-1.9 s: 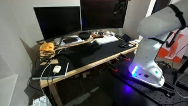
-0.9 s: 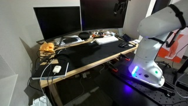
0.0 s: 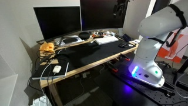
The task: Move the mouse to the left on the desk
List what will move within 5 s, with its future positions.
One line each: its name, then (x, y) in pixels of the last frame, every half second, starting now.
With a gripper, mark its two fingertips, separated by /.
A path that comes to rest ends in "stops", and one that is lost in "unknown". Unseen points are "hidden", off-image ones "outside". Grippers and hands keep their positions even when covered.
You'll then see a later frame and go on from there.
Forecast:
gripper: (119, 15)/(115, 18) (119, 21)/(113, 23) (117, 26)/(112, 28) (119, 27)/(113, 30) (124, 28)/(119, 30) (125, 29)/(121, 32) (125, 29)/(122, 32) (128, 31)/(127, 34) (128, 35)/(130, 38) (127, 38)/(130, 41) (126, 42)/(130, 44)

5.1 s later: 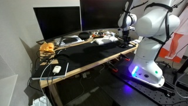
black computer mouse: (123, 45) (123, 45) (123, 45) (123, 45) (123, 45) (122, 45) (120, 43) (116, 41) (113, 39) (112, 39) (109, 41)
gripper: (125, 42)/(129, 44) (122, 42)/(126, 44) (122, 42)/(126, 44) (122, 44)/(126, 46) (122, 43)/(125, 45) (121, 43)/(123, 45) (120, 41)/(122, 43) (117, 38)/(117, 41) (113, 36)/(112, 40) (113, 36)/(112, 39) (112, 38)/(110, 41)

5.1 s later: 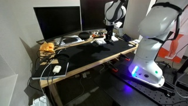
black computer mouse: (109, 41) (102, 42) (95, 43) (89, 45) (88, 47) (89, 48) stops
gripper: (110, 39)/(108, 42) (104, 41)/(101, 43) (96, 41)/(92, 42) (90, 42)/(85, 43) (90, 45)/(85, 46) (92, 46)/(87, 47) (92, 46)/(87, 47) (93, 45)/(86, 47) (93, 44)/(86, 46) (96, 41)/(89, 43) (102, 40)/(95, 42)

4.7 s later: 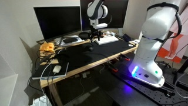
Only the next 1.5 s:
gripper: (98, 41)/(92, 43) (104, 40)/(98, 42) (107, 35)/(101, 37) (109, 32)/(104, 33)

